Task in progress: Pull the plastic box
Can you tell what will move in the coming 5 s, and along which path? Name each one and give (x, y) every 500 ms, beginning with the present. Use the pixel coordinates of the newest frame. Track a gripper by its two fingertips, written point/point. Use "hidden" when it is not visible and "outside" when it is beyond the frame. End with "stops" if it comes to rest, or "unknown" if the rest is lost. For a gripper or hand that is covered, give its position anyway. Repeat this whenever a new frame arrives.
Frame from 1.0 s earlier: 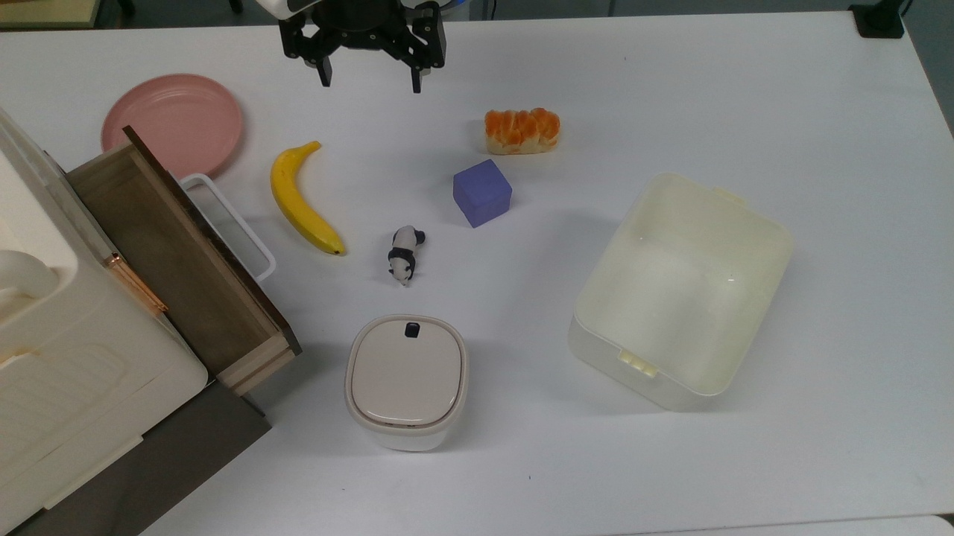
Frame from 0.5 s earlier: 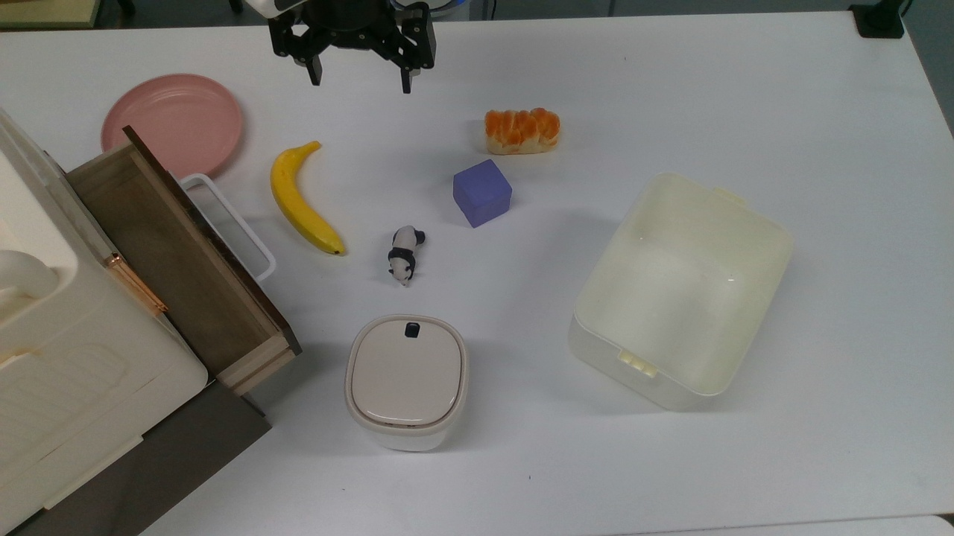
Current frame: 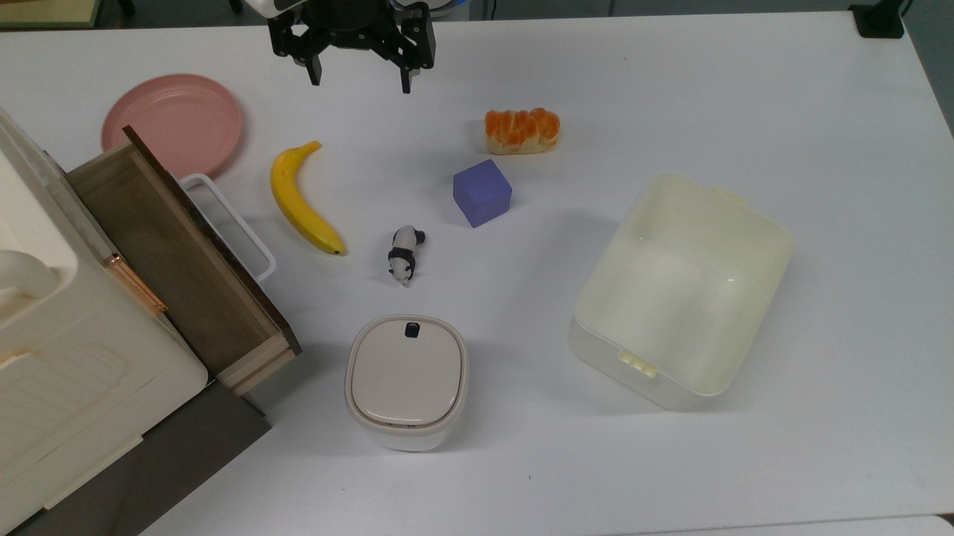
translucent plastic box: (681, 292) (681, 292) (681, 292) (681, 292) (681, 292) (681, 292) (681, 292) (681, 292) (681, 292) (681, 292) (663, 283)
gripper: (322, 79)/(405, 87) (321, 79)/(403, 86) (320, 77)/(402, 85) (320, 77)/(402, 85) (320, 77)/(402, 85) (335, 84)/(416, 90) (412, 114)/(488, 109) (507, 167)/(577, 147) (575, 224)/(631, 188) (607, 261)/(656, 221) (611, 258)/(651, 214)

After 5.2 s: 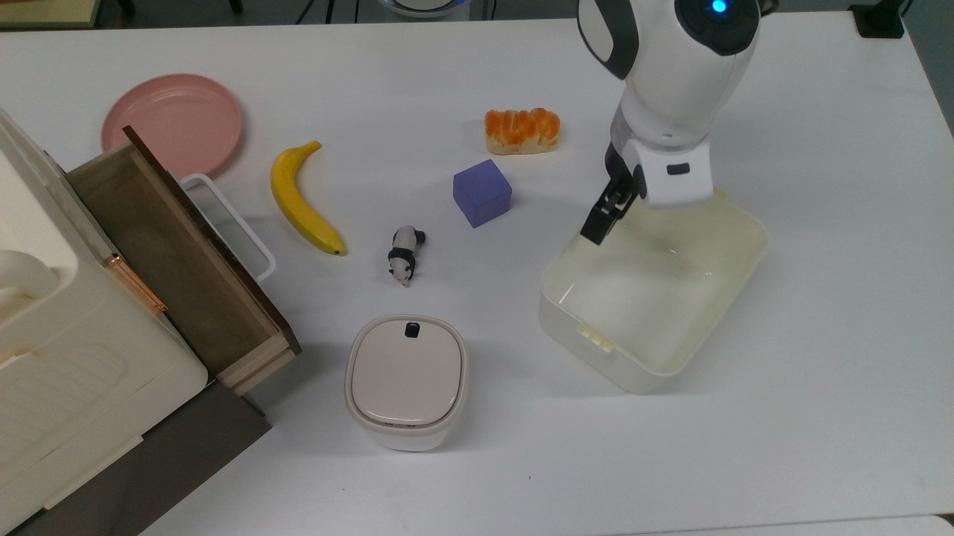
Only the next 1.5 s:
gripper: (598, 235)/(633, 186) (586, 209)/(622, 159) (578, 186)/(629, 144) (497, 140)/(577, 128)

